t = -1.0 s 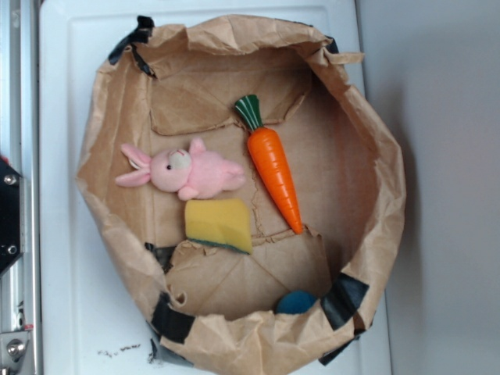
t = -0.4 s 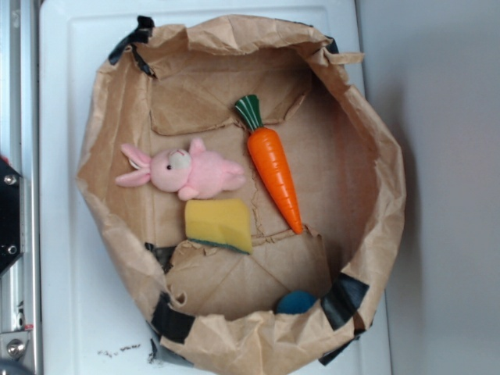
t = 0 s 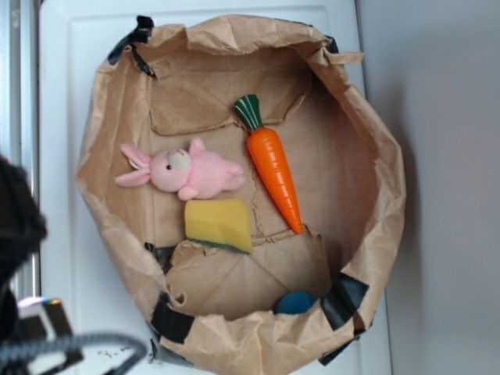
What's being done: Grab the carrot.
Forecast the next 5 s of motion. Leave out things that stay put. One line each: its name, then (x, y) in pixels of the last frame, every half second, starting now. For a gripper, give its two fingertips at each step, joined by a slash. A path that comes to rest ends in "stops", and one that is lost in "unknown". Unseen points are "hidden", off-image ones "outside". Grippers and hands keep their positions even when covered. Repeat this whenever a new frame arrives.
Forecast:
orange toy carrot: (271, 164) (271, 164) (271, 164) (271, 164) (271, 164) (272, 164) (274, 162) (270, 161) (239, 159) stops
pink plush bunny: (186, 170) (186, 170) (186, 170) hidden hidden (186, 170) hidden hidden (172, 173) hidden hidden
robot's right gripper: outside/(44, 347) (54, 200)/(125, 299) (89, 196)/(161, 285) (214, 180)/(287, 231) (246, 179)/(313, 223) (249, 164)/(319, 199) (244, 165)/(311, 197) (234, 175)/(296, 205) (192, 184)/(247, 210) (242, 194)/(292, 220) (235, 191)/(298, 224)

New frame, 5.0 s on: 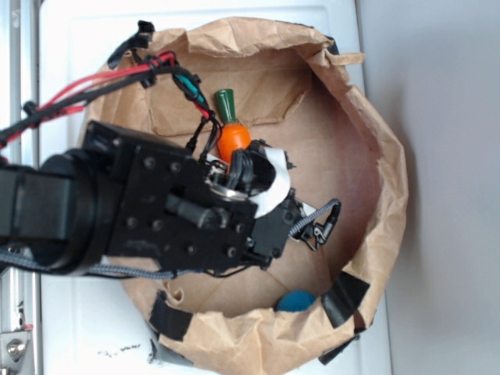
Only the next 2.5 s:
orange toy carrot: (239, 159) (241, 159) (243, 159) (283, 165) (293, 167) (290, 167)
blue ball: (297, 308) (297, 308) (297, 308) (294, 306) (284, 306) (273, 308)
robot's right gripper: (235, 191)/(298, 224) (268, 191)/(339, 216) (251, 184)/(322, 201) (265, 192)/(326, 211) (268, 197)/(306, 208) (258, 202)/(299, 214)

